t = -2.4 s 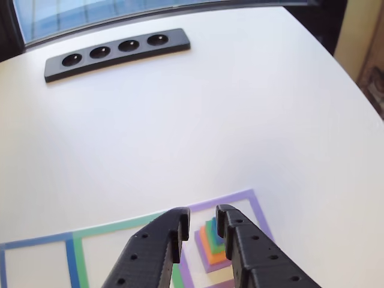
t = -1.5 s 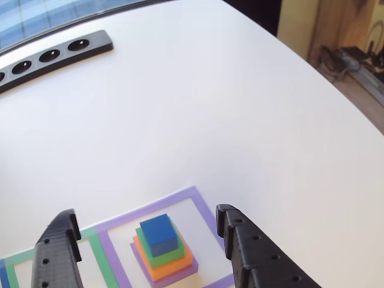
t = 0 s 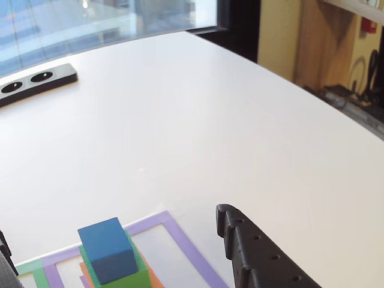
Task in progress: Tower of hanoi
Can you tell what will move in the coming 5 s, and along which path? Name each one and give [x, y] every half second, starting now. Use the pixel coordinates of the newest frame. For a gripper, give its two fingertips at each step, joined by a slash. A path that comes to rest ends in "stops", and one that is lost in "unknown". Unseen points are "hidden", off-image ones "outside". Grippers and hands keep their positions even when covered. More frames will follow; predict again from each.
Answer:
small blue cube: [108, 250] [122, 230] [130, 237] [142, 239] [152, 247] [153, 238] [163, 229] [188, 227] stops
green cube: [115, 273] [129, 253] [137, 263] [148, 266] [156, 274] [157, 264] [157, 254] [157, 254] [176, 271] [196, 287] [197, 171]
black two-finger gripper: [0, 232]/[221, 207] [0, 233]/[221, 207] [0, 234]/[221, 207] [0, 232]/[221, 207] [36, 219]/[221, 207] [71, 212]/[221, 207] [108, 208]/[222, 207] [150, 207]/[224, 207] stops

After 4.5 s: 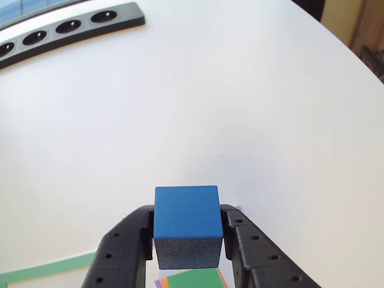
small blue cube: [188, 227] [188, 227] [188, 227] [188, 227] [188, 227] [188, 227] [188, 227] [188, 227] [192, 237] [202, 264] [197, 258]
green cube: [196, 287] [197, 171] [239, 151] [327, 193] [356, 207] [370, 204] hidden hidden hidden hidden hidden
black two-finger gripper: [150, 207]/[224, 207] [150, 207]/[224, 207] [150, 207]/[224, 207] [150, 207]/[224, 207] [150, 207]/[224, 207] [150, 207]/[224, 207] [150, 207]/[224, 207] [150, 207]/[224, 207] [127, 208]/[223, 207] [71, 212]/[221, 207] [142, 210]/[221, 207]

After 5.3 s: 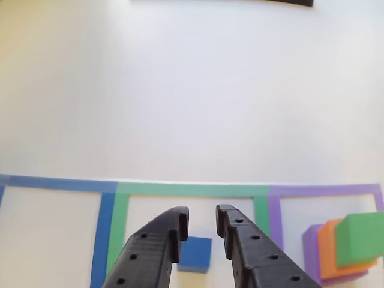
small blue cube: [194, 254] [116, 155] [70, 181] [44, 227] hidden hidden hidden hidden hidden hidden hidden
green cube: [364, 240] [227, 122] [153, 128] [133, 167] [122, 254] [113, 255] [103, 256] [138, 236] [164, 233] [167, 231] [178, 229]
black two-finger gripper: [184, 209]/[221, 207] [171, 208]/[221, 207] [41, 217]/[221, 207] [0, 236]/[221, 207] [0, 247]/[221, 207] [0, 247]/[221, 207] [0, 248]/[221, 207] [0, 245]/[221, 207] [18, 228]/[221, 207] [96, 208]/[221, 207] [127, 207]/[224, 207]

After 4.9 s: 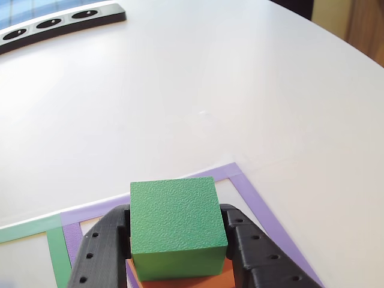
small blue cube: hidden hidden [80, 284] [117, 205] [191, 154] [249, 193] [308, 241] [340, 272] hidden hidden hidden
green cube: [178, 229] [178, 229] [178, 229] [178, 229] [178, 229] [178, 229] [178, 229] [178, 229] [177, 238] [174, 261] [173, 275]
black two-finger gripper: [127, 207]/[224, 207] [127, 207]/[224, 207] [127, 207]/[224, 207] [127, 207]/[224, 207] [127, 207]/[224, 207] [127, 207]/[224, 207] [127, 207]/[224, 207] [127, 207]/[224, 207] [110, 209]/[223, 207] [68, 213]/[222, 207] [54, 214]/[221, 207]

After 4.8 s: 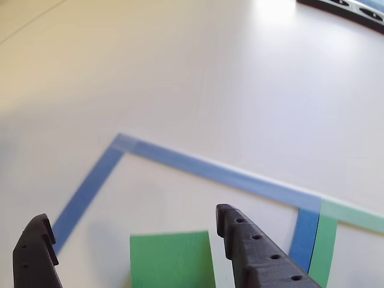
small blue cube: hidden hidden [215, 182] [163, 109] [144, 159] [124, 209] [116, 249] [131, 235] [141, 224] [155, 235] [169, 234]
green cube: [173, 275] hidden [82, 177] [55, 128] hidden hidden hidden hidden hidden hidden hidden
black two-finger gripper: [43, 216]/[221, 207] [72, 211]/[221, 207] [173, 208]/[221, 207] [137, 206]/[221, 207] [90, 214]/[221, 207] [43, 221]/[221, 207] [5, 227]/[221, 207] [5, 227]/[221, 207] [12, 224]/[221, 207] [34, 218]/[221, 207] [53, 213]/[221, 207]

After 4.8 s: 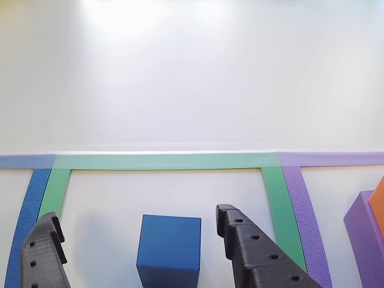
small blue cube: [169, 254] [169, 203] [174, 219] [184, 229] [185, 229] stops
green cube: hidden hidden hidden hidden hidden hidden [32, 239] [75, 170] [118, 128] [148, 160] [162, 222]
black two-finger gripper: [52, 214]/[221, 207] [55, 213]/[221, 207] [74, 211]/[221, 207] [103, 208]/[221, 207] [151, 207]/[221, 207] stops

